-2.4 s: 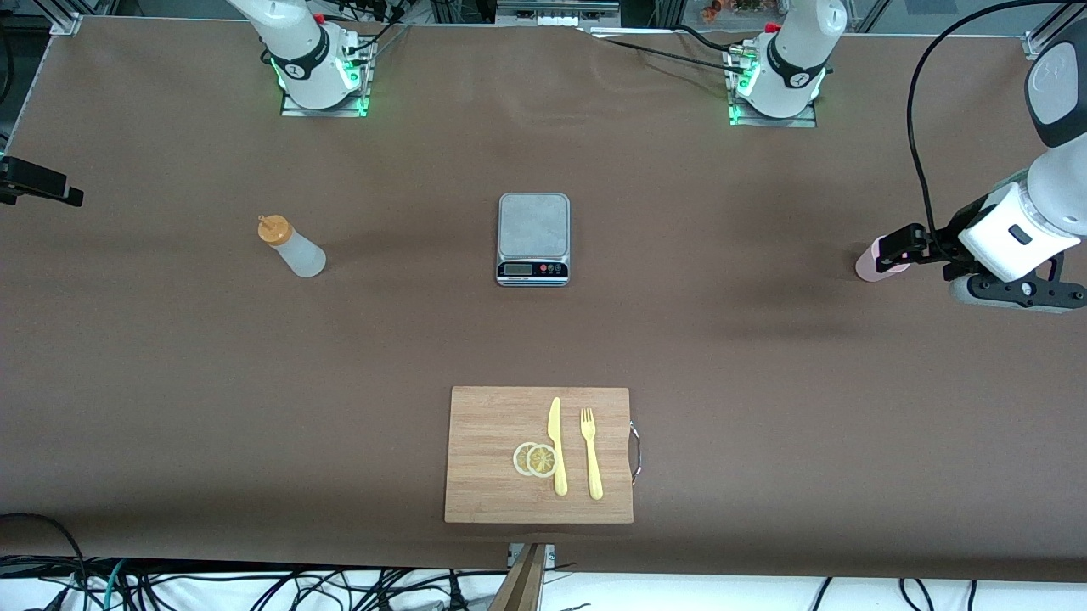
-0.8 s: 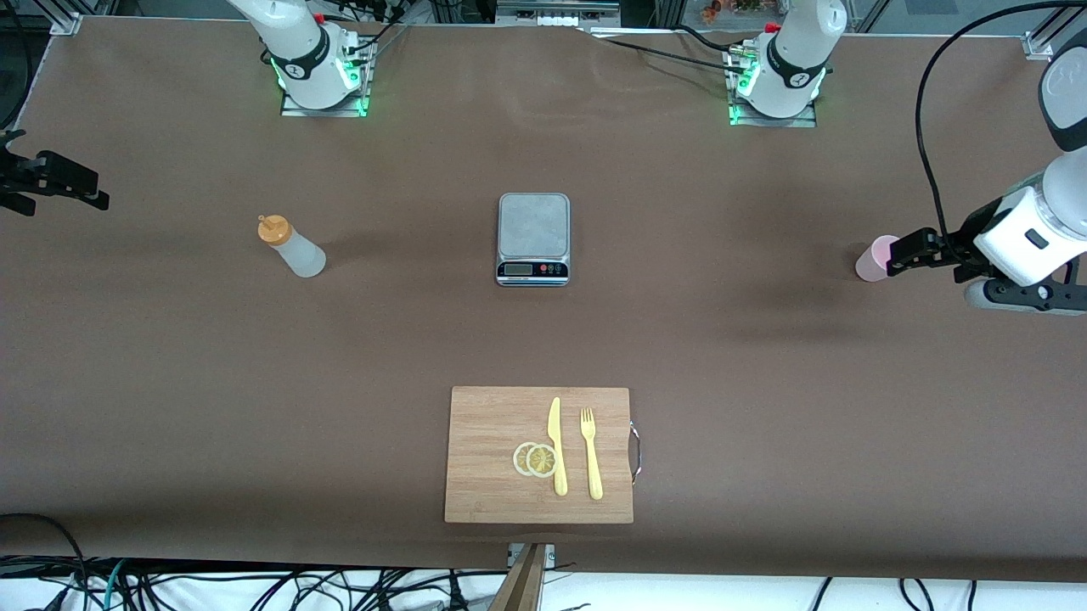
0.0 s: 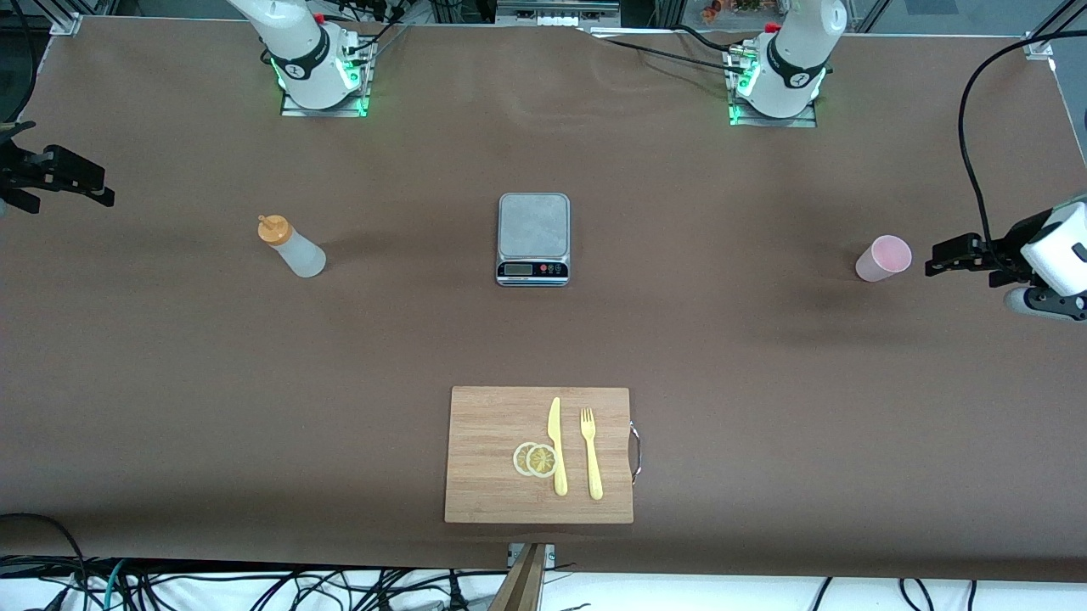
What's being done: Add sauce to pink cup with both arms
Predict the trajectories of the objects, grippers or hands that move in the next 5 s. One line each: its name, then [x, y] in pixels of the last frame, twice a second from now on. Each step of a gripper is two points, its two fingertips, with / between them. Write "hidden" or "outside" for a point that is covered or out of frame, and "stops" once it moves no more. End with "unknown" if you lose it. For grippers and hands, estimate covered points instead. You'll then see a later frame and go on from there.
pink cup: [883, 258] [883, 258] [883, 258] [883, 258] [883, 258] [883, 258] [883, 258] [883, 258] [881, 255] [849, 257] [747, 263]
robot's left gripper: [930, 269]/[989, 279] [952, 246]/[1001, 256] [929, 239]/[972, 248] [913, 244]/[954, 252] [898, 242]/[937, 248] [893, 245]/[932, 250] [891, 248]/[928, 253] [893, 252]/[917, 254] [902, 254]/[904, 254] [873, 258]/[874, 259] [763, 263]/[765, 263]

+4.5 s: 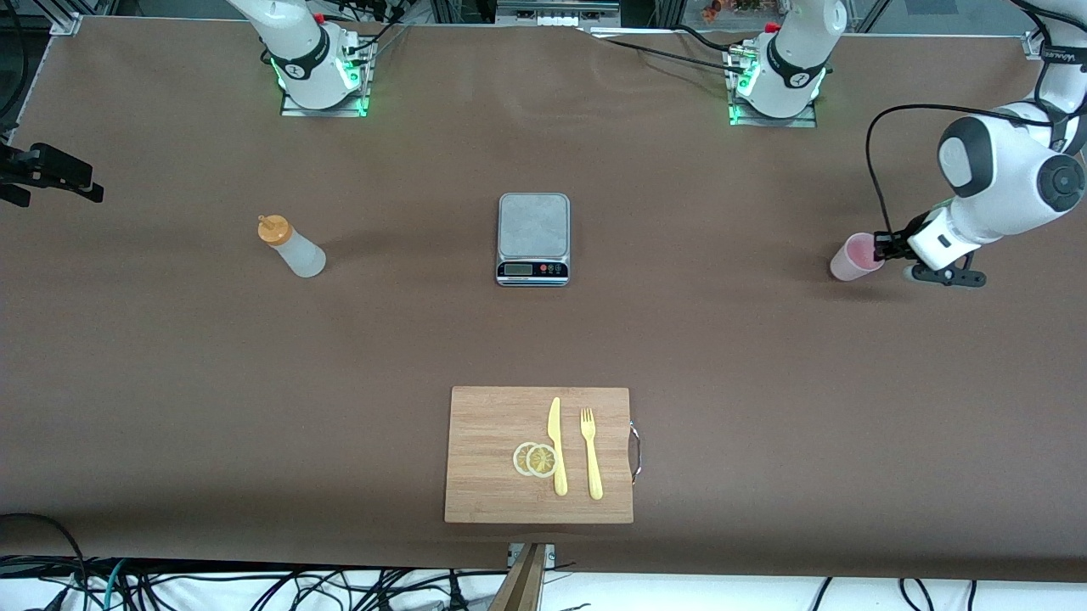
pink cup: [856, 256] [752, 264] [674, 244] [595, 224] [551, 215] stops
robot's left gripper: [876, 257]/[878, 257] [769, 264]/[771, 264] [673, 240]/[675, 240] [595, 212]/[596, 212] [566, 208]/[567, 208] [560, 210]/[562, 209] [543, 218]/[571, 212] [562, 222]/[609, 214] [668, 262]/[720, 257] [787, 279]/[841, 282] [841, 276]/[899, 284]
robot's right gripper: [29, 200]/[98, 196] [27, 199]/[95, 195] [24, 195]/[91, 192] [16, 192]/[82, 191] [11, 196]/[75, 190] [13, 197]/[76, 191] [18, 199]/[82, 192] [20, 200]/[84, 192] [23, 201]/[87, 192] [79, 217]/[141, 202] [122, 210]/[176, 190]

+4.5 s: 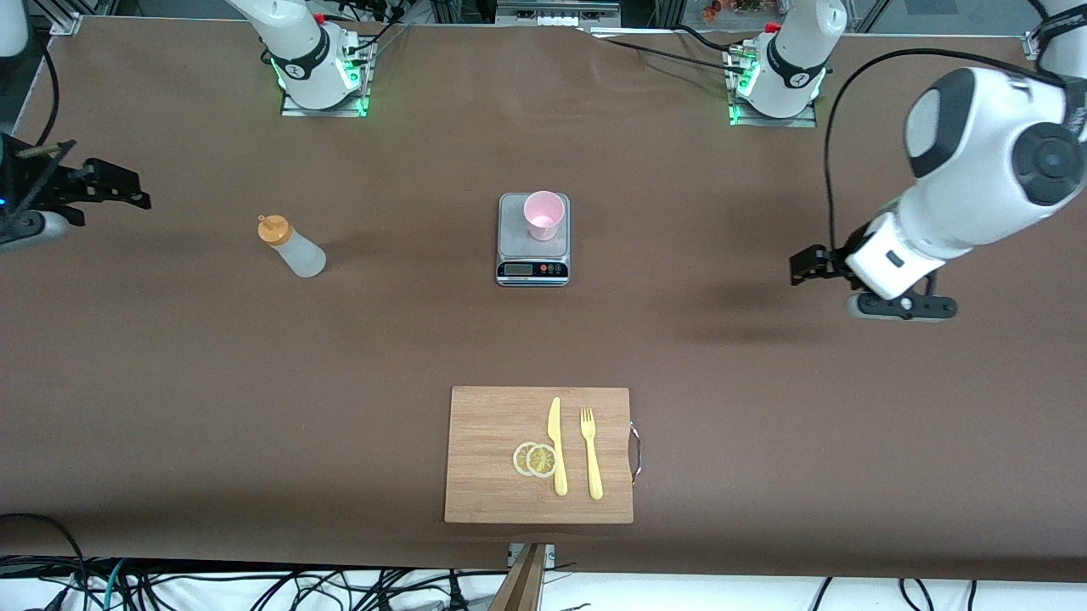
sauce bottle with orange cap: [294, 248] [294, 248] [294, 248] [294, 248] [294, 248] [294, 248] [294, 248] [294, 248] [292, 247] [288, 245] [325, 246]
robot's left gripper: [796, 279]/[851, 282] [843, 276]/[901, 284] [857, 277]/[918, 286] [866, 275]/[928, 284] [866, 275]/[928, 284] [862, 277]/[923, 286] stops
robot's right gripper: [85, 219]/[146, 204] [124, 210]/[176, 187] [124, 219]/[153, 179] [191, 247]/[198, 199] [238, 245]/[231, 198] [250, 245]/[245, 203] [270, 267]/[269, 224] [295, 267]/[291, 225] [309, 245]/[306, 228] [310, 241]/[308, 229] [358, 256]/[356, 242]

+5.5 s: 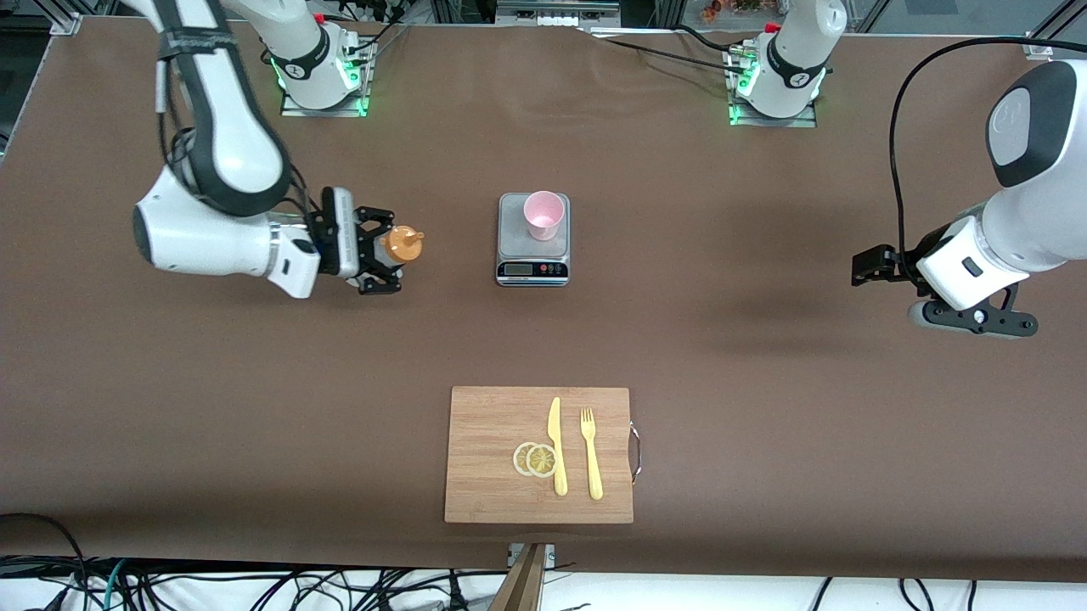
sauce bottle with orange cap: [389, 249] [432, 225] [448, 210] [458, 202] [466, 196] [473, 190] [476, 188] [476, 188] [476, 184] stops
robot's right gripper: [415, 261]/[414, 249] [458, 240]/[458, 229] [468, 227]/[469, 217] [477, 216]/[479, 207] [475, 220]/[477, 212] [480, 216]/[481, 208] [479, 214]/[480, 207] [480, 215]/[481, 208] [481, 211]/[483, 203] [483, 202]/[485, 194] [485, 202]/[487, 194]

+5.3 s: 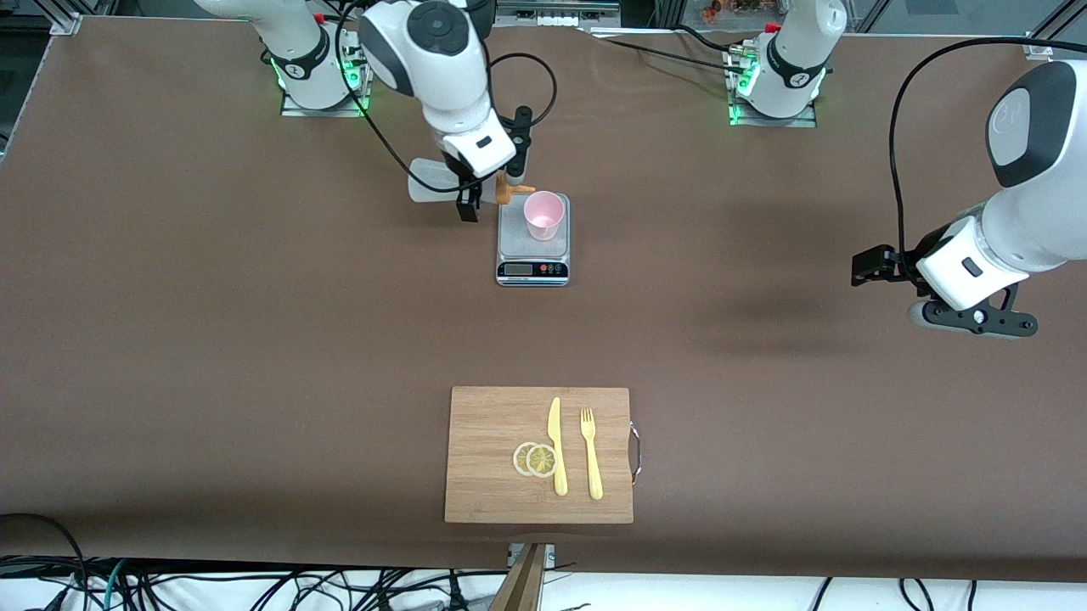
sauce bottle with orange cap: [464, 183] [420, 213] [366, 234] [327, 244] [304, 254] [307, 279] stops
robot's right gripper: [478, 208]/[480, 199] [449, 231]/[450, 221] [401, 244]/[401, 234] [358, 250]/[357, 240] [334, 261]/[334, 251] [335, 282]/[335, 272] [337, 282]/[336, 273] [333, 283]/[329, 257] [308, 284]/[298, 241] [266, 272]/[251, 226] [194, 263]/[177, 212]

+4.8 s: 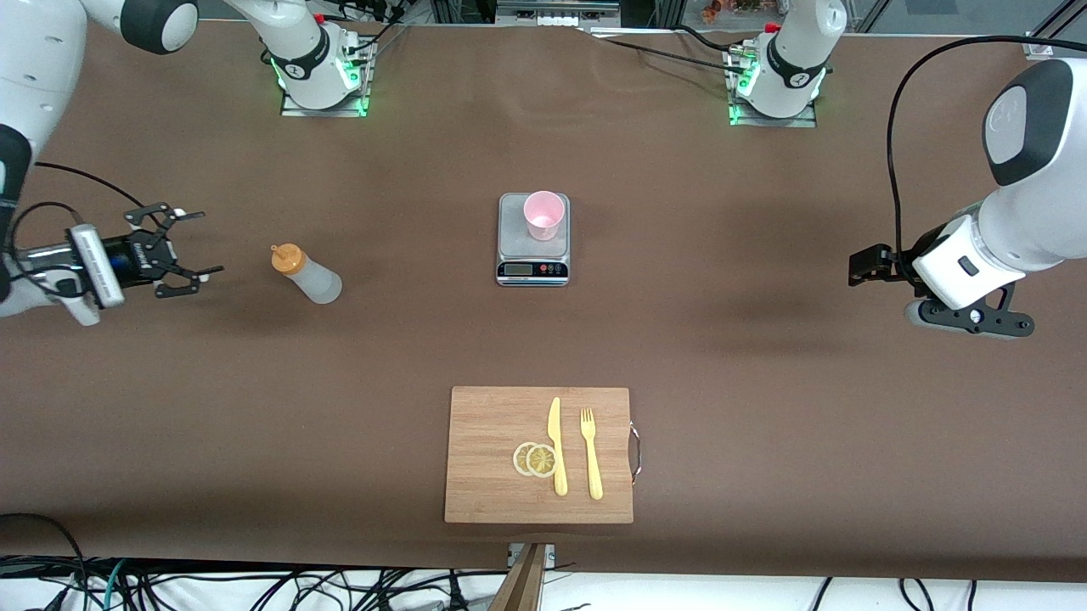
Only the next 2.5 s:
robot's right gripper: [220, 264]/[203, 214] [184, 266]/[171, 215] [177, 253]/[181, 203] [135, 199]/[173, 155] [108, 171]/[166, 157] [84, 209]/[150, 198]

